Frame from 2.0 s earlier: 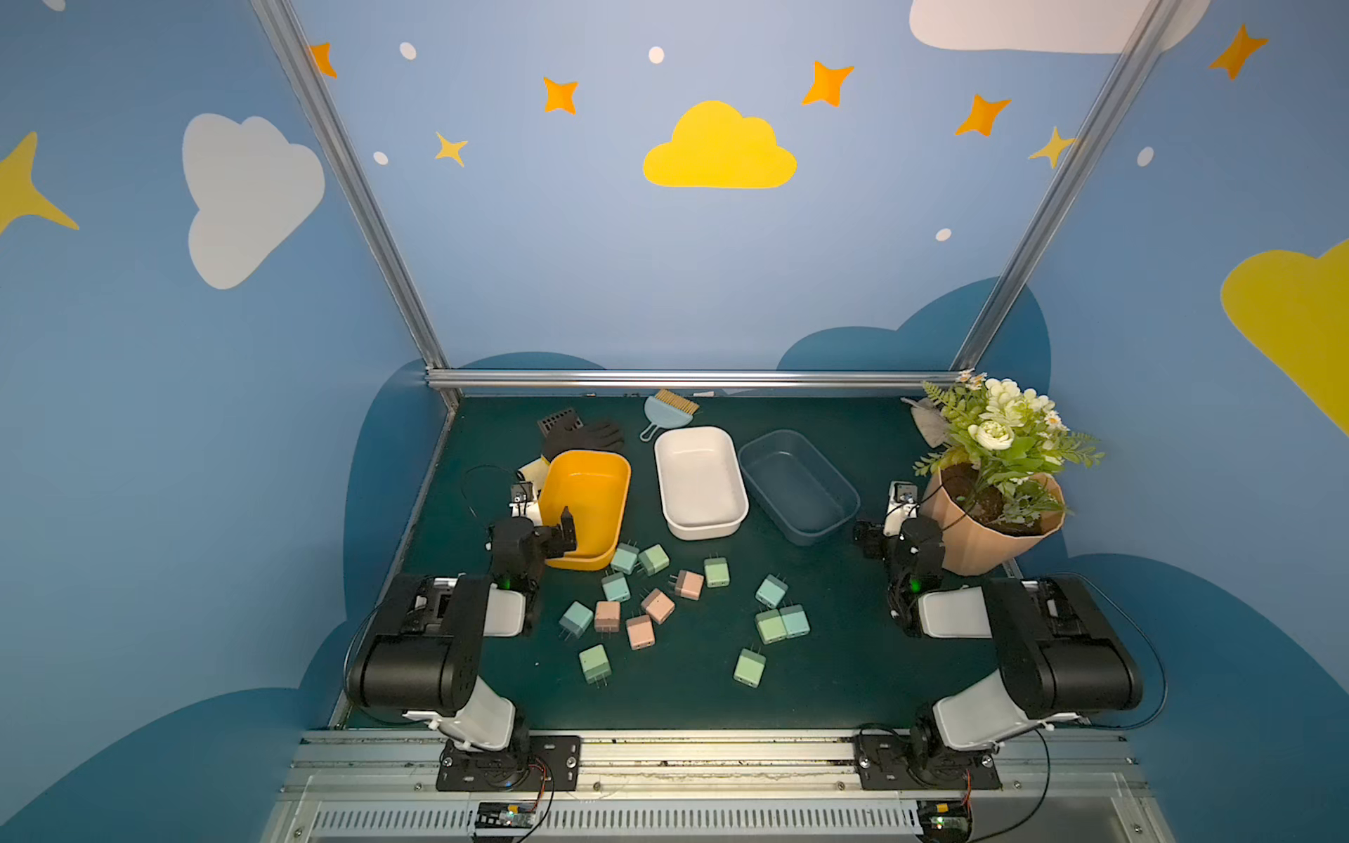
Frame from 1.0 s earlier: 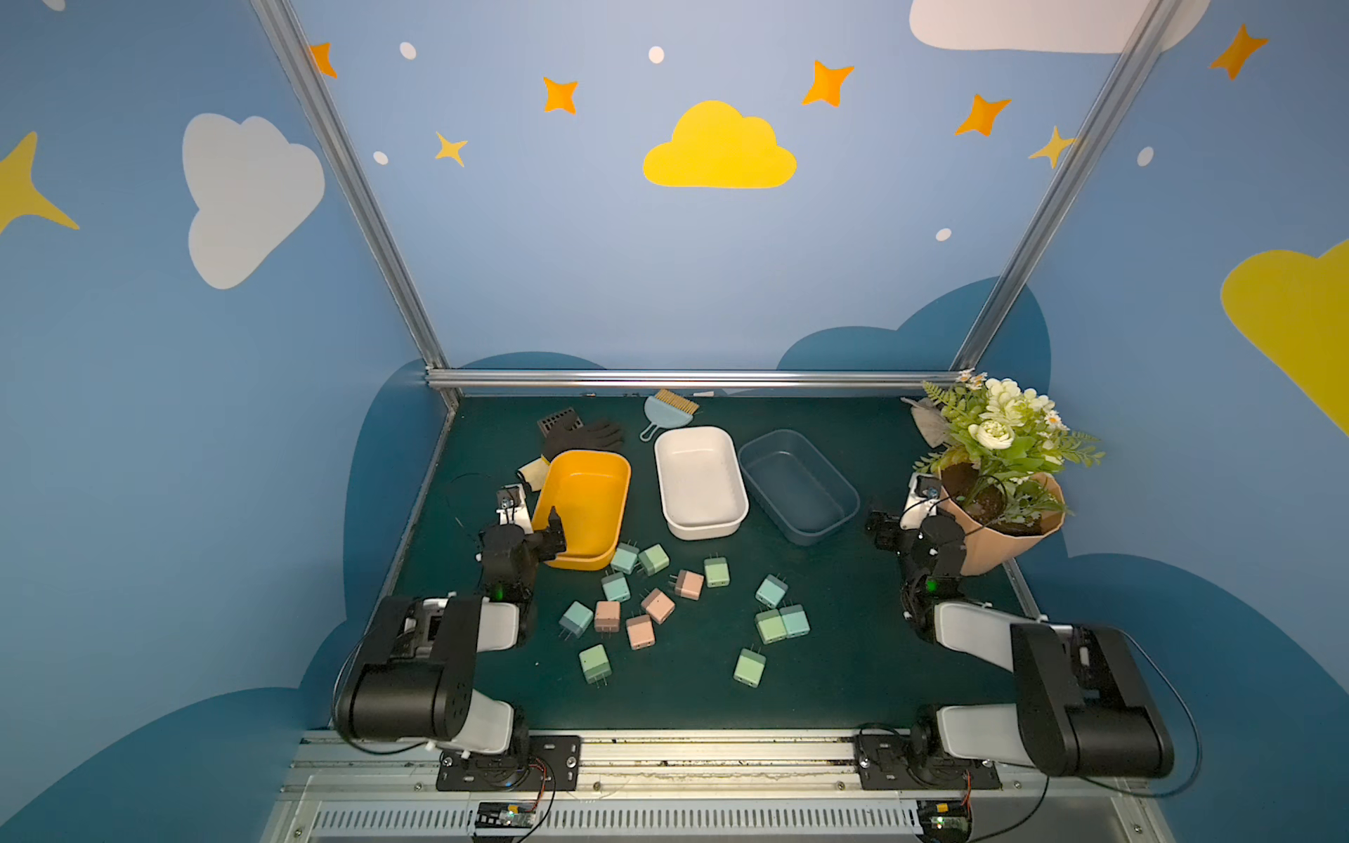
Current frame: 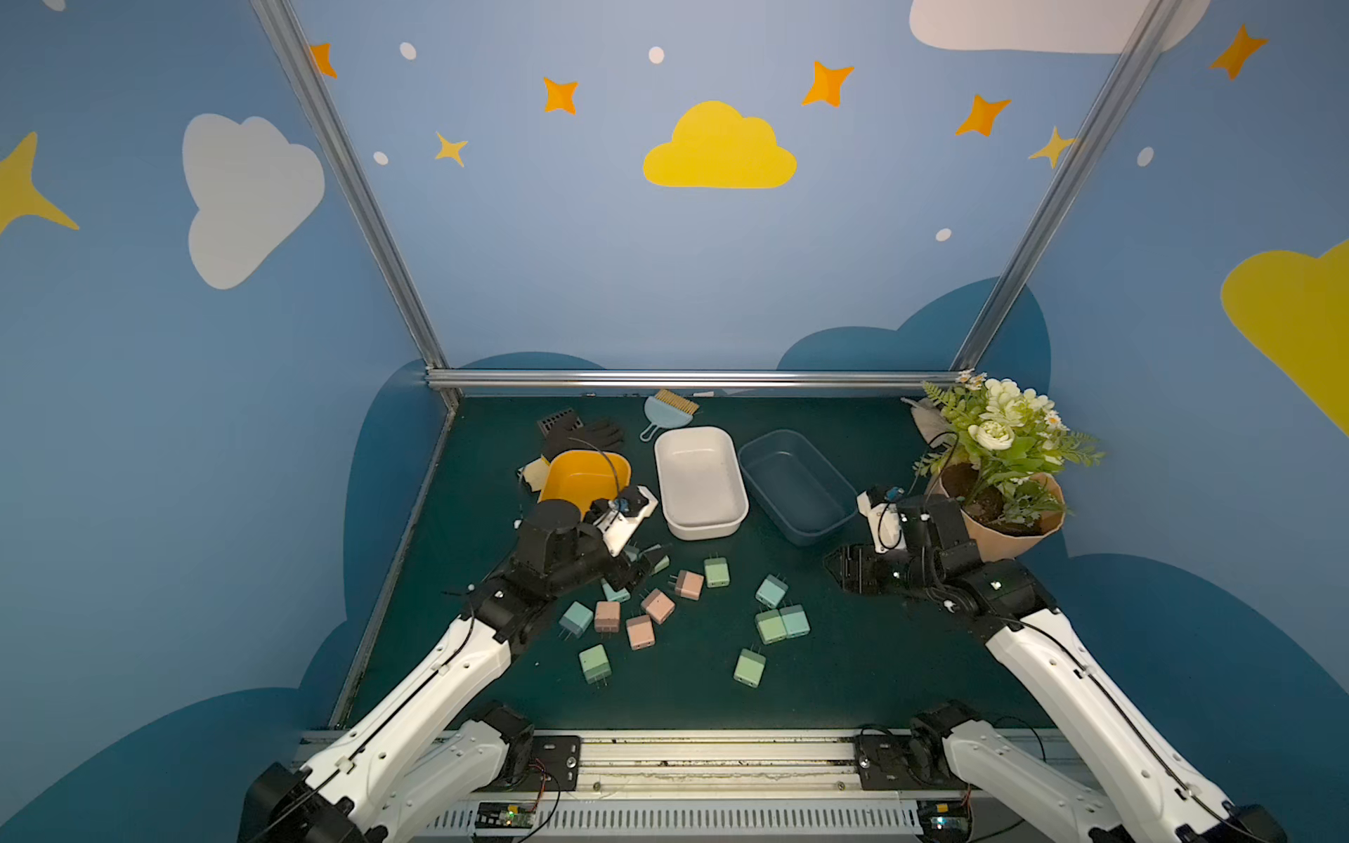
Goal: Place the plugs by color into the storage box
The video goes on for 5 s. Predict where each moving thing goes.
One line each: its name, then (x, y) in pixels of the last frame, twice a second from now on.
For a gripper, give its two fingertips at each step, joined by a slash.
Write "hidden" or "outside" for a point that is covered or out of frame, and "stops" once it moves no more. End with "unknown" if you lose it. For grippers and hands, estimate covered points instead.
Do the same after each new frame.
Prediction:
blue plug: (795, 622) (795, 622) (795, 622) (795, 622) (795, 622) (795, 619) (796, 604) (816, 551) (834, 502) stops
robot's left gripper: (640, 513)/(671, 548) (715, 572)/(726, 619) (726, 587)/(731, 637) (732, 598)/(733, 648) (739, 613)/(736, 662) (741, 620)/(736, 668) (738, 599)/(738, 643) (740, 574)/(747, 617) (761, 516)/(782, 552) (763, 497)/(790, 526) (754, 505)/(783, 532)
robot's right gripper: (825, 561)/(858, 560) (811, 602)/(843, 601) (800, 614)/(828, 615) (786, 625)/(813, 623) (788, 623)/(813, 620) (786, 621)/(805, 617) (787, 606)/(806, 603) (791, 555)/(811, 552) (829, 488)/(849, 490) (816, 495)/(835, 497) (816, 498)/(833, 500)

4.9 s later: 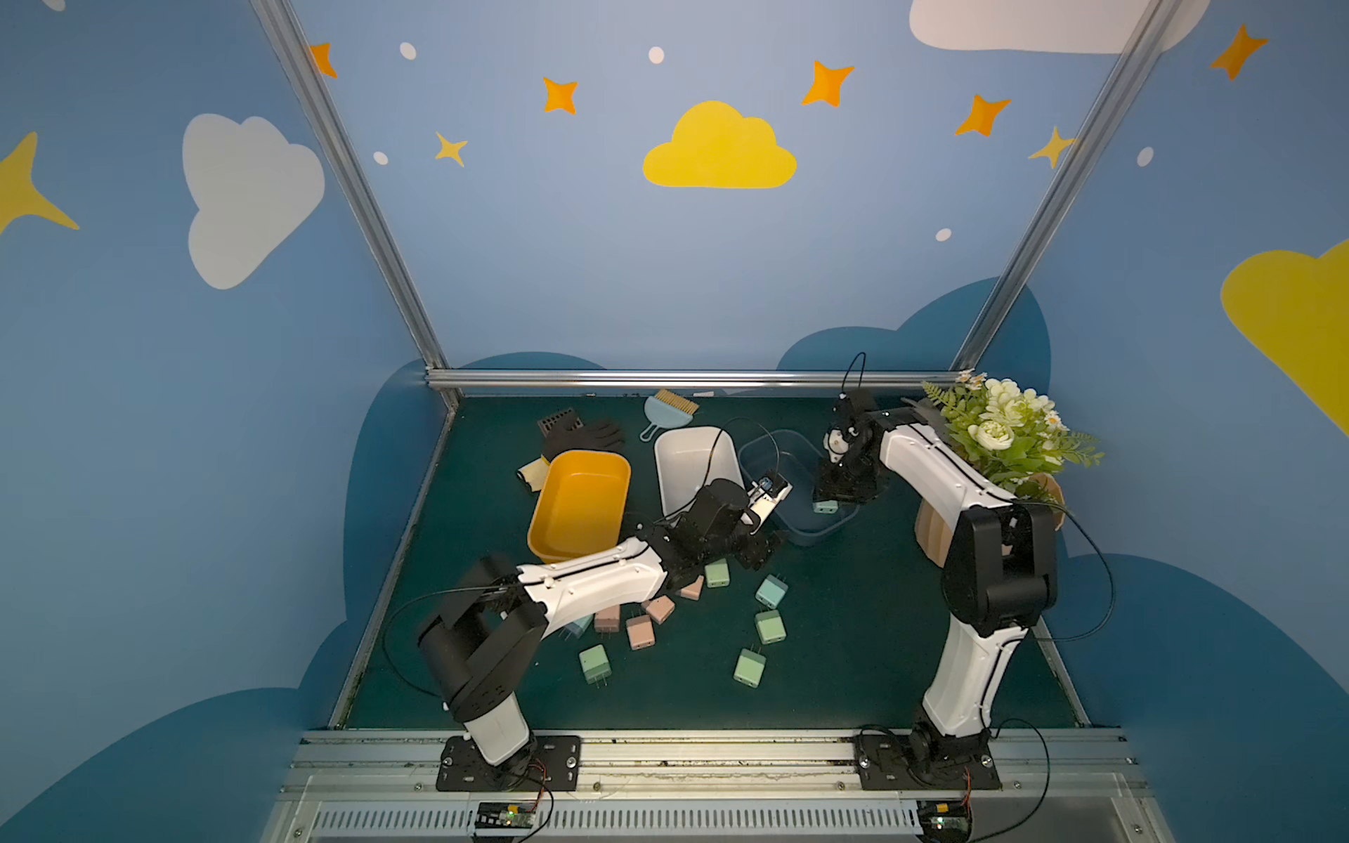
green plug: (771, 626) (771, 626) (771, 626) (771, 626) (771, 626) (771, 626) (771, 626) (773, 625) (769, 608) (743, 549) (726, 504)
robot's left gripper: (755, 505)/(783, 532) (755, 507)/(784, 532) (749, 512)/(780, 536) (756, 539)/(783, 567) (752, 585)/(774, 615) (764, 613)/(781, 641) (760, 605)/(779, 633) (759, 613)/(775, 637) (759, 610)/(773, 632) (730, 549)/(747, 566) (701, 498)/(719, 508)
robot's right gripper: (815, 498)/(834, 500) (804, 500)/(822, 502) (794, 493)/(819, 494) (797, 515)/(820, 514) (813, 586)/(834, 585) (810, 629)/(831, 632) (803, 632)/(824, 636) (800, 631)/(821, 635) (800, 619)/(821, 623) (801, 561)/(823, 563) (779, 531)/(801, 534)

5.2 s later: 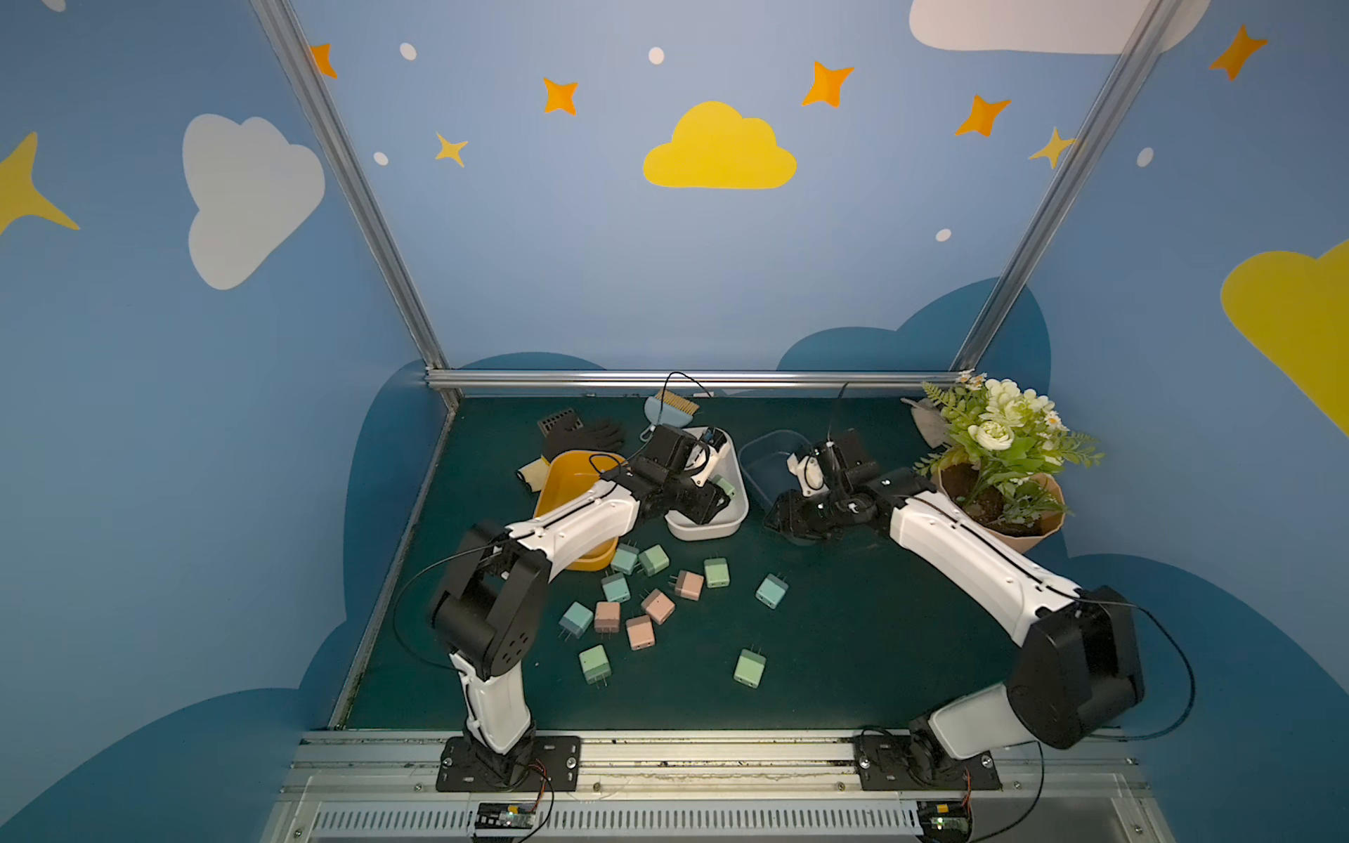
robot's left gripper: (706, 490)/(724, 499) (703, 489)/(721, 499) (695, 486)/(720, 501) (697, 485)/(721, 499) (695, 481)/(720, 496) (683, 479)/(710, 495) (661, 507)/(689, 526) (660, 549)/(686, 570) (661, 574)/(689, 591) (675, 571)/(703, 584) (676, 578)/(699, 589)
robot's right gripper: (764, 521)/(785, 525) (749, 508)/(770, 511) (748, 512)/(769, 514) (746, 513)/(768, 515) (746, 519)/(767, 520) (750, 539)/(772, 540) (735, 557)/(756, 556) (732, 581)/(753, 579) stops

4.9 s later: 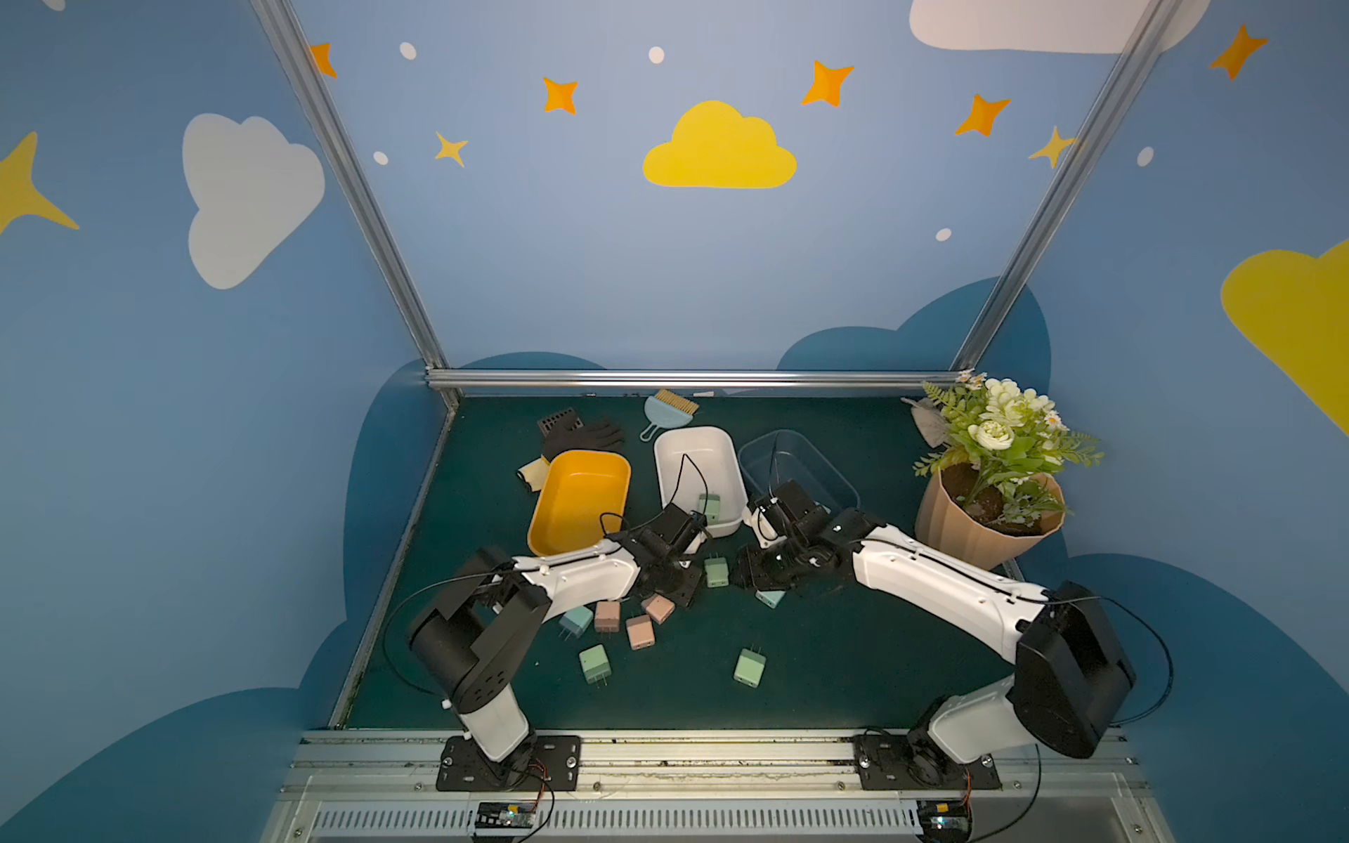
robot's left gripper: (673, 579)/(698, 590) (676, 579)/(696, 590) (673, 554)/(694, 567) (635, 519)/(658, 531) (611, 506)/(633, 515) (600, 491)/(622, 498) (588, 484)/(618, 493) (586, 481)/(617, 491) (603, 485)/(632, 498) (683, 527)/(700, 557) (708, 568)/(716, 606)
robot's right gripper: (730, 578)/(752, 578) (726, 573)/(748, 572) (723, 562)/(744, 561) (724, 565)/(745, 563) (714, 564)/(735, 561) (704, 561)/(725, 557) (700, 563)/(723, 558) (698, 562)/(721, 558) (720, 572)/(744, 566) (757, 581)/(784, 576) (761, 582)/(792, 577)

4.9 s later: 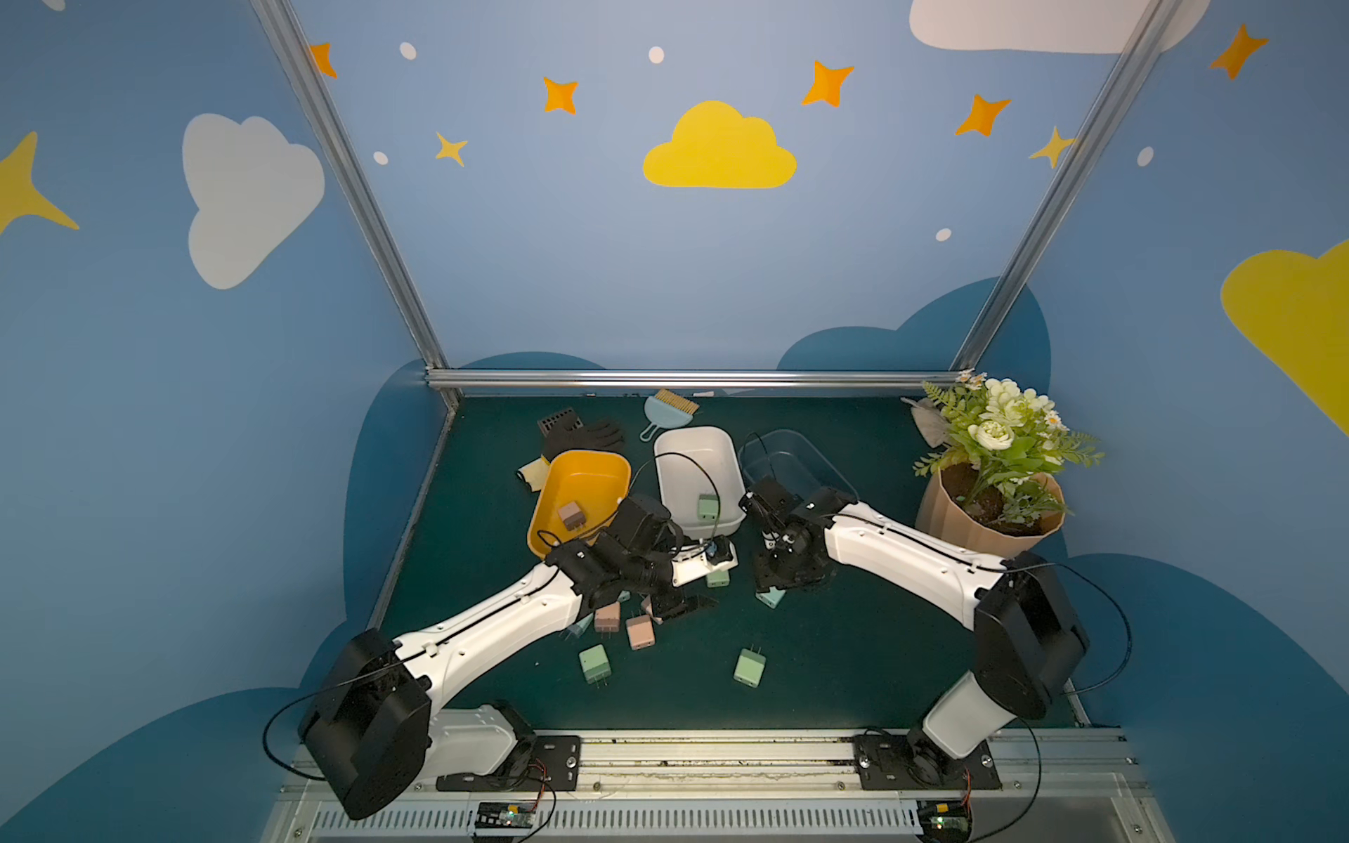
blue plug: (771, 592) (771, 592) (771, 592) (771, 592) (770, 591) (769, 575) (794, 532) (812, 494) (799, 470) (774, 462) (774, 462)
robot's right gripper: (760, 582)/(790, 577) (760, 585)/(791, 580) (758, 590)/(787, 585) (758, 589)/(786, 585) (752, 590)/(779, 584) (754, 571)/(783, 564) (769, 528)/(797, 523) (802, 486)/(829, 484) (800, 467)/(822, 466) (796, 469)/(819, 468) (789, 466)/(814, 465)

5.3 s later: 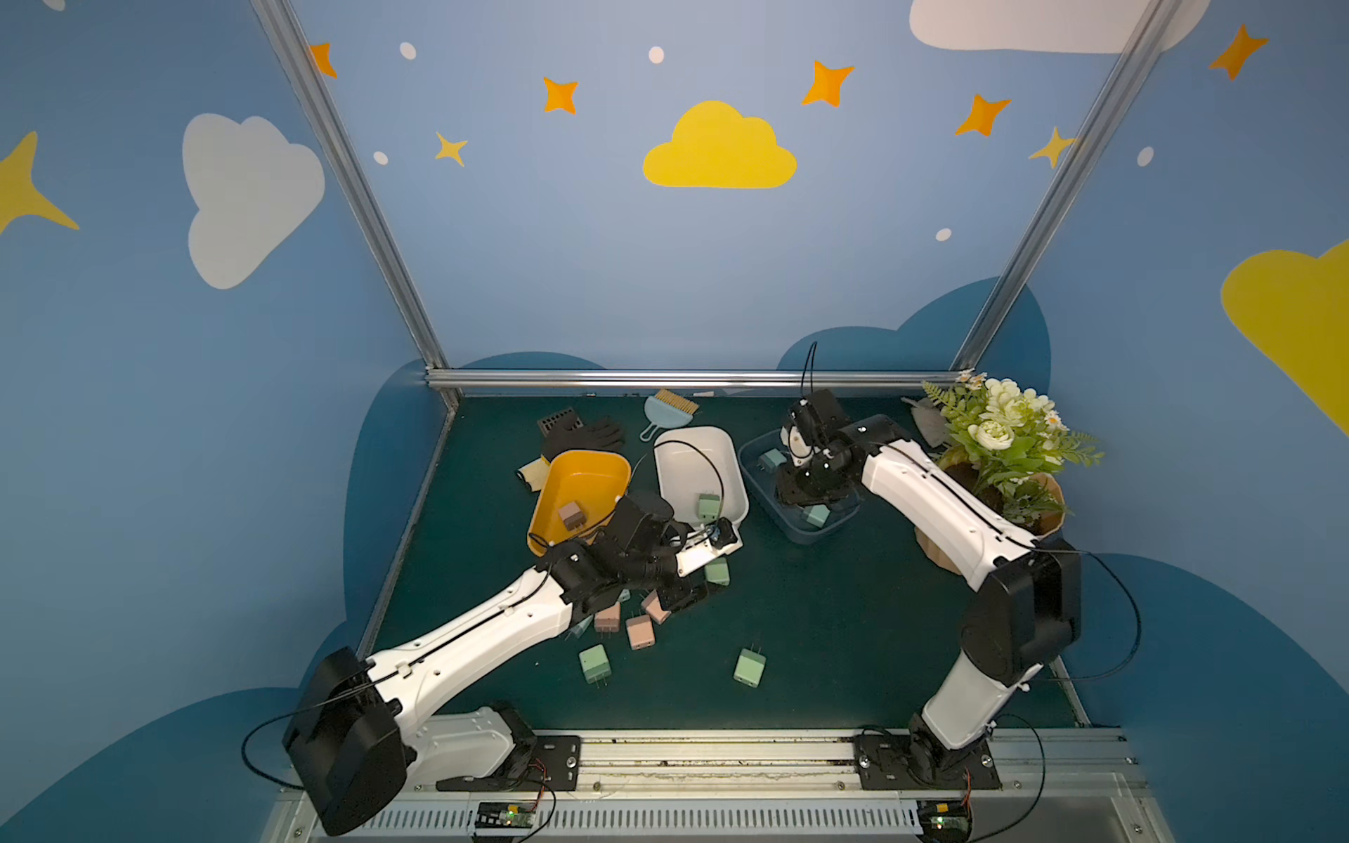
robot's left gripper: (707, 550)/(722, 587) (683, 570)/(707, 601) (678, 585)/(705, 609) (698, 559)/(728, 580) (700, 559)/(733, 572) (697, 563)/(732, 572) (703, 572)/(727, 579) (708, 583)/(728, 590) (707, 561)/(740, 572) (705, 565)/(727, 572) (704, 579)/(723, 587)
robot's right gripper: (777, 498)/(802, 495) (788, 556)/(814, 552) (804, 583)/(829, 581) (801, 573)/(826, 570) (799, 590)/(823, 588) stops

